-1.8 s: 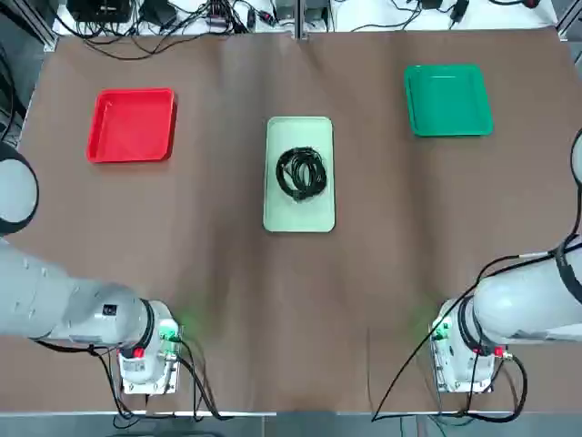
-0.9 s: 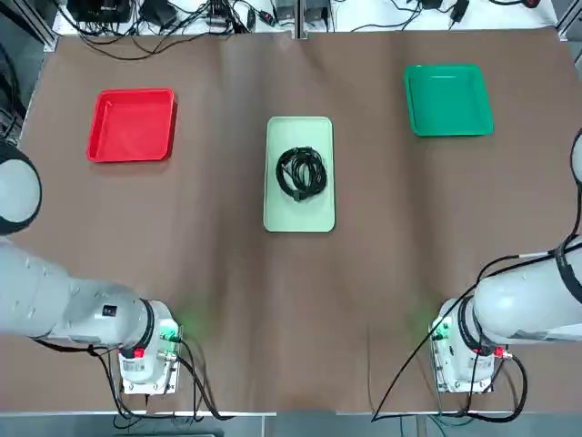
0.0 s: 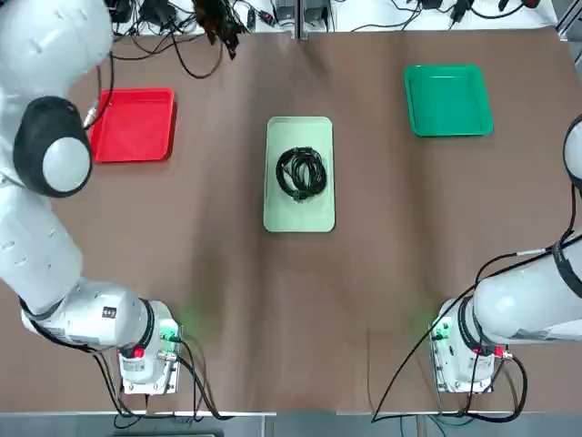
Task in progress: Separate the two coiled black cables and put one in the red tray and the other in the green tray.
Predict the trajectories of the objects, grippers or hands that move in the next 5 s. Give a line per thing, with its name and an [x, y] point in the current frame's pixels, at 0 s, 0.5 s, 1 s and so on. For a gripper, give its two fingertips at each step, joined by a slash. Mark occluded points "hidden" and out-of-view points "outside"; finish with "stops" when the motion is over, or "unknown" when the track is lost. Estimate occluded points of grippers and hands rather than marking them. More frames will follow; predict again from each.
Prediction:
large coiled black cable: [301, 173] [301, 173] [301, 173] [301, 172] [299, 171] [298, 169] [298, 164] [298, 152] [299, 131] [300, 111] [301, 92]
small coiled black cable: [306, 172] [306, 172] [306, 172] [306, 171] [306, 170] [305, 168] [305, 163] [306, 151] [307, 129] [309, 108] [311, 90]
left gripper: [232, 59]/[215, 45] [255, 95]/[242, 83] [277, 131]/[270, 122] [291, 152]/[286, 146] [291, 151]/[286, 146] [290, 150]/[286, 146] [290, 145]/[287, 142] [291, 131]/[287, 129] [290, 108]/[286, 107] [289, 85]/[285, 84] [289, 65]/[285, 65]
right gripper: [473, 5]/[501, 10] [462, 22]/[490, 28] [451, 40]/[479, 46] [441, 52]/[468, 59] [432, 58]/[458, 65] [424, 64]/[448, 72] [413, 66]/[435, 77] [399, 63]/[417, 80] [384, 65]/[395, 84] [369, 66]/[373, 89] [356, 68]/[353, 92]

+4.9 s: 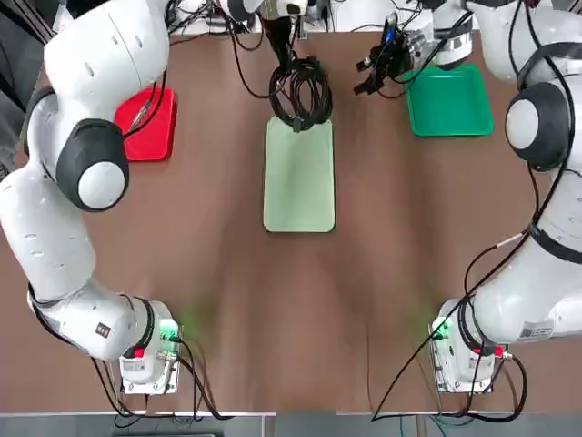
large coiled black cable: [300, 94] [305, 87] [310, 80] [313, 75] [313, 74] [314, 71] [310, 69] [279, 59] [237, 43] [194, 40] [154, 58]
small coiled black cable: [310, 91] [315, 84] [319, 77] [322, 72] [322, 71] [329, 70] [346, 72] [378, 80] [413, 88] [437, 95] [445, 97]
left gripper: [288, 66]/[284, 66] [292, 61]/[288, 61] [297, 56]/[292, 56] [299, 52]/[295, 52] [299, 51]/[295, 51] [300, 49]/[296, 49] [296, 47]/[291, 47] [265, 38]/[261, 38] [224, 24]/[219, 24] [180, 24]/[175, 24] [137, 46]/[133, 46]
right gripper: [357, 67]/[355, 92] [351, 71]/[349, 94] [345, 74]/[343, 96] [343, 80]/[340, 95] [344, 83]/[342, 91] [349, 79]/[348, 86] [365, 77]/[366, 83] [396, 78]/[399, 83] [432, 82]/[435, 86] [455, 88]/[459, 92] [461, 92]/[465, 96]

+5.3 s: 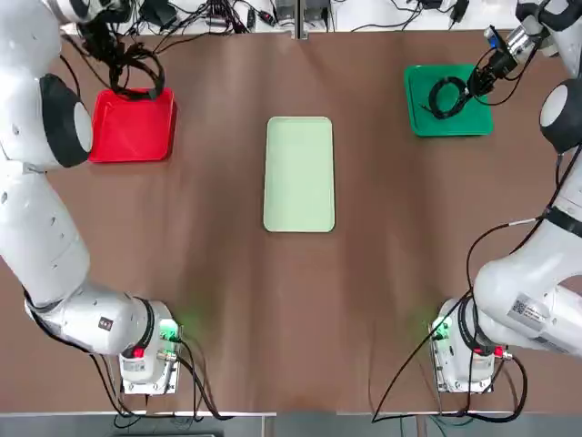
large coiled black cable: [137, 74] [126, 96] [124, 106] [126, 108] [128, 115] stops
left gripper: [120, 63]/[115, 63] [110, 86]/[106, 87] [108, 96]/[104, 97] [112, 97]/[108, 96] [116, 87]/[100, 84] [118, 59]/[94, 56] [125, 28]/[101, 30] outside outside outside outside
right gripper: [463, 94]/[467, 98] [462, 92]/[473, 99] [467, 73]/[482, 78] [478, 24]/[499, 26] outside outside outside outside outside outside outside

